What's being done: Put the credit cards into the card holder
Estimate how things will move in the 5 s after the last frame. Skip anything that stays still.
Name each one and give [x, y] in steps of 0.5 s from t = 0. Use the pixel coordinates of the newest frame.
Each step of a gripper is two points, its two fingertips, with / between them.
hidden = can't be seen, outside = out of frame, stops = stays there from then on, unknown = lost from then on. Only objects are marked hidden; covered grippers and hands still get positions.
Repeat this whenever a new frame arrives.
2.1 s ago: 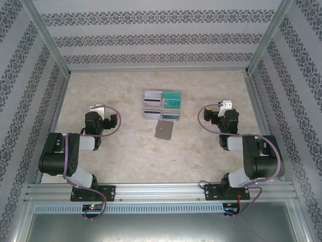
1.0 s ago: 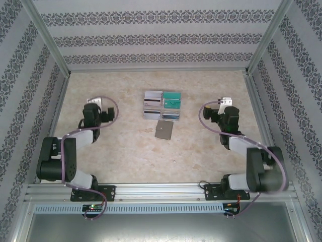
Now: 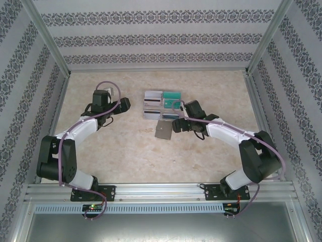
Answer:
grey-brown card holder wallet: [164, 130] [164, 130] [164, 130] [164, 130] [164, 131] [151, 119] [159, 115] [161, 114] [162, 113] [156, 113] [157, 113]
robot's left gripper: [112, 106]/[127, 102] [115, 108]/[130, 104] [115, 110]/[130, 106] [116, 110]/[131, 107] [116, 109]/[130, 106] [118, 105]/[132, 101] [129, 104]/[140, 104] [137, 105]/[149, 113] [151, 105]/[155, 109] [156, 103]/[159, 108] [160, 104]/[160, 104]
robot's right gripper: [176, 126]/[190, 122] [161, 131]/[171, 127] [158, 133]/[167, 128] [157, 131]/[164, 126] [160, 130]/[161, 129] [157, 111]/[157, 111] [155, 100]/[156, 100] [153, 102]/[154, 102] [153, 102]/[153, 102] [158, 98]/[158, 98] [163, 95]/[167, 98]

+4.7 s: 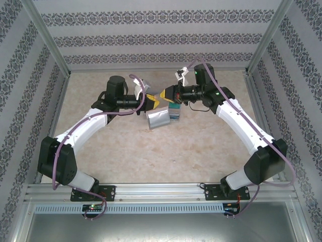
grey-brown card holder wallet: [158, 112] [157, 114] [155, 118] [154, 118] [159, 101] [162, 83] [167, 75] [166, 76] [165, 78] stops
robot's left gripper: [159, 102]/[159, 103] [161, 103]/[161, 104] [156, 110]/[156, 110] [154, 107]/[155, 110] [147, 99]/[152, 98] [147, 85]/[148, 82] [152, 78]/[151, 76] [153, 77]/[153, 76] [154, 78]/[154, 78] [153, 76]/[153, 75] [146, 79]/[147, 78]
robot's right gripper: [161, 96]/[162, 97] [168, 96]/[175, 99] [160, 114]/[166, 111] [157, 113]/[157, 113] [166, 97]/[166, 97] [168, 81]/[168, 81] [175, 73]/[175, 74] [175, 72]/[176, 73] [174, 78]/[174, 78] stops

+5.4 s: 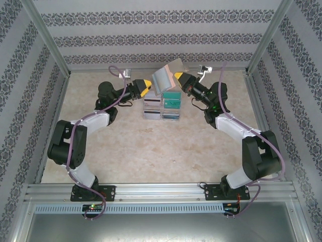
grey-brown card holder wallet: [168, 77] [167, 75] [164, 79] [157, 90] [148, 126] [152, 138] [152, 136] [150, 140] stops
robot's left gripper: [150, 86]/[151, 83] [153, 80]/[152, 78] [153, 79]/[153, 79] [145, 85]/[145, 85] [143, 114]/[143, 114] [146, 126]/[146, 126] [145, 128]/[145, 128] [137, 139]/[139, 138] [127, 133]/[137, 130] [130, 119]/[140, 117] [132, 122]/[141, 120]
robot's right gripper: [176, 75]/[176, 75] [175, 73]/[175, 73] [175, 73]/[175, 73] [175, 95]/[178, 101] [167, 101]/[173, 104] [157, 112]/[161, 113] [153, 133]/[155, 135] [156, 136]/[158, 138] [155, 136]/[158, 137] [151, 127]/[153, 128] [154, 123]/[156, 124]

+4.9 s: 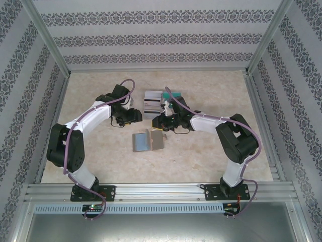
robot's left gripper: [131, 123]/[140, 121] [133, 122]/[142, 120] [133, 123]/[142, 121] [117, 135]/[124, 130] [115, 130]/[121, 124] [115, 130]/[122, 124] [116, 130]/[123, 124] [124, 127]/[130, 123] [139, 129]/[140, 129] [140, 132]/[140, 132] [141, 132]/[141, 132]
robot's right gripper: [151, 126]/[154, 127] [157, 111]/[162, 112] [161, 114]/[168, 112] [139, 141]/[151, 136] [138, 141]/[150, 136] [138, 145]/[149, 140] [142, 143]/[149, 140] [145, 138]/[150, 138] [142, 137]/[146, 137] [141, 135]/[145, 136] [141, 134]/[148, 136]

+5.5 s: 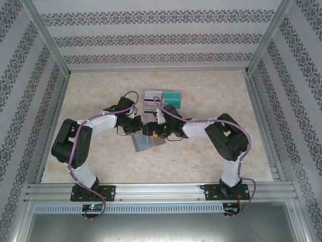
robot's left gripper: [143, 130]/[143, 130] [148, 132]/[149, 132] [157, 132]/[157, 132] [155, 119]/[156, 119] [136, 111]/[139, 109] [137, 109]/[142, 107] [140, 106]/[145, 104] [142, 108]/[148, 105] stops
robot's right gripper: [142, 132]/[151, 134] [152, 124]/[161, 128] [169, 115]/[178, 120] [174, 105]/[185, 105] [167, 104]/[179, 97] [169, 91]/[183, 81] [165, 92]/[177, 83] [166, 94]/[177, 86] [167, 95]/[178, 87] [171, 98]/[181, 90] [173, 95]/[182, 88]

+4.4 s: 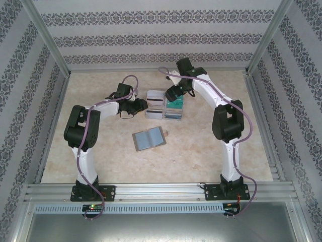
robot's right gripper: [170, 97]/[181, 90] [173, 95]/[182, 88] [173, 94]/[181, 88] [173, 92]/[180, 88] [174, 90]/[179, 87] [175, 89]/[178, 87] [176, 87]/[179, 86] [174, 90]/[183, 85] [172, 94]/[181, 89] [173, 91]/[181, 87] [173, 89]/[178, 86]

